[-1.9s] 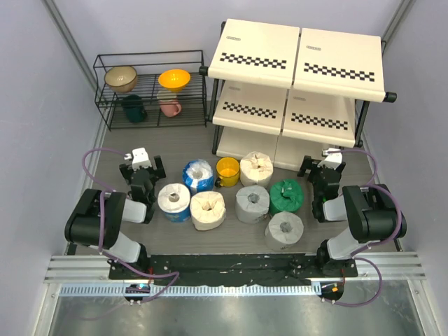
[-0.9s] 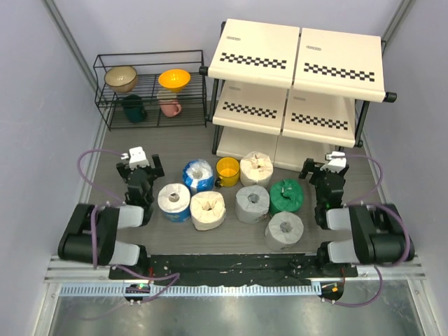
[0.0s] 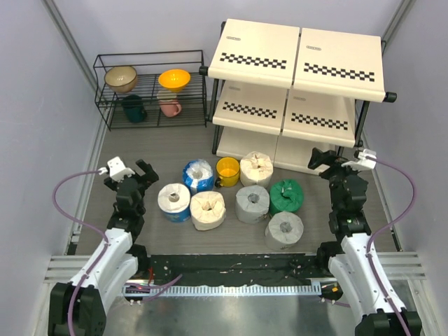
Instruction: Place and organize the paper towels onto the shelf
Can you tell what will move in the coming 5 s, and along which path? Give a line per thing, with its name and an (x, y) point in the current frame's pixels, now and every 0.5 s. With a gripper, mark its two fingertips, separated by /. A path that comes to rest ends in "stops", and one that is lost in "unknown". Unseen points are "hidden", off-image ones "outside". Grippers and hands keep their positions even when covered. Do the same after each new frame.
robot's right gripper: (315, 149)/(338, 157) (309, 155)/(329, 165) (306, 161)/(326, 171) (302, 165)/(323, 174) (294, 165)/(315, 173) (285, 180)/(306, 187) (285, 187)/(306, 193) (290, 193)/(310, 200) (289, 193)/(308, 200) (288, 195)/(306, 202) (287, 197)/(302, 203)

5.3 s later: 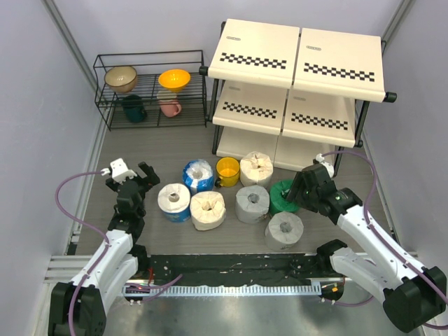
green wrapped paper roll: (286, 197) (286, 197) (299, 168) (318, 122) (329, 76) (312, 45) (277, 28) (267, 27) (261, 30) (261, 28) (262, 26)
robot's right gripper: (286, 197)/(301, 203) (290, 198)/(298, 201) (303, 172)/(311, 176) (326, 122)/(335, 126) (342, 79)/(352, 84) (327, 39)/(338, 44) (285, 29)/(295, 32) (277, 28)/(287, 30) (270, 32)/(280, 35) (267, 25)/(283, 30) (264, 19)/(281, 24)

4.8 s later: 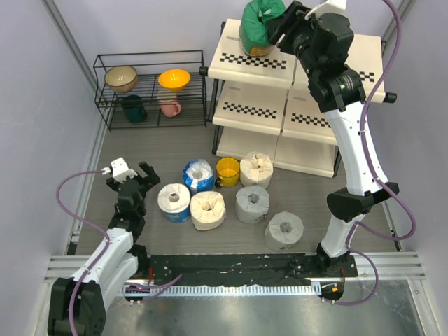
blue wrapped paper roll with white stripe: (198, 176) (198, 176) (198, 176) (198, 176) (198, 176) (198, 176) (197, 176) (196, 175) (202, 156) (208, 134) (266, 79)
robot's right gripper: (266, 22)/(283, 27) (262, 20)/(279, 24) (260, 48)/(275, 49) (214, 138)/(228, 134) (204, 173)/(220, 172) (200, 175)/(215, 176) (200, 177)/(214, 178) (199, 174)/(212, 176) (200, 172)/(209, 174) (209, 150)/(220, 150) (267, 78)/(279, 80)

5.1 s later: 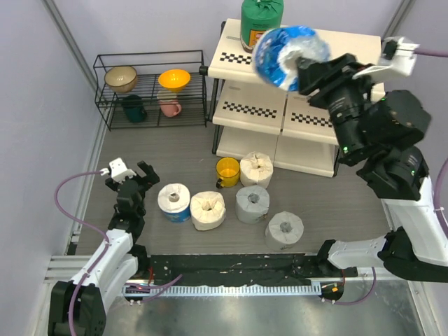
blue wrapped paper roll with white stripe: (290, 58) (308, 26) (324, 13) (315, 19) (308, 24) (307, 24) (308, 25) (309, 27) (306, 29) (304, 28) (302, 27)
robot's right gripper: (299, 59)/(312, 63) (323, 18)/(339, 25) (336, 12)/(350, 18) (322, 18)/(335, 23) (316, 22)/(328, 27) (315, 23)/(326, 27) (315, 23)/(327, 27) (319, 24)/(331, 28) (316, 26)/(328, 31) (311, 19)/(330, 26) (311, 34)/(330, 39)

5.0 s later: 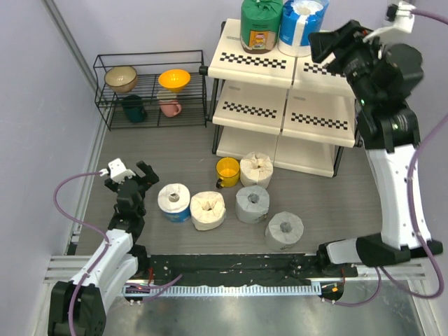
robot's right gripper: (311, 34)/(330, 39) (206, 139)/(221, 134) (185, 190)/(201, 182) (174, 201)/(190, 190) (172, 199)/(189, 188) (170, 196)/(186, 187) (170, 196)/(186, 187) (170, 196)/(186, 186) (172, 193)/(188, 184) (174, 194)/(187, 187) (178, 191)/(186, 186)

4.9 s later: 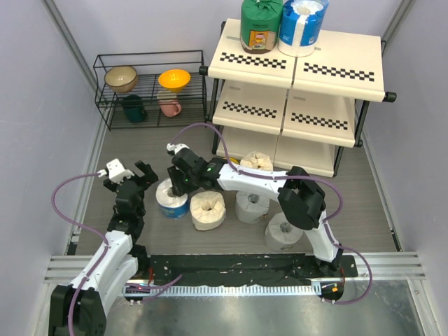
white paper roll with blue label: (172, 197) (194, 165) (259, 99) (377, 56) (359, 45) (349, 37) (357, 32) (352, 33) (349, 33) (346, 33) (343, 31)
robot's right gripper: (176, 192)/(185, 187) (195, 163)/(205, 159) (260, 78)/(275, 78) (389, 58)/(403, 68) (344, 44)/(363, 50) (364, 31)/(381, 38) (363, 30)/(377, 37) (361, 33)/(373, 40) (356, 34)/(368, 41) (353, 34)/(367, 43) (355, 23)/(373, 35)

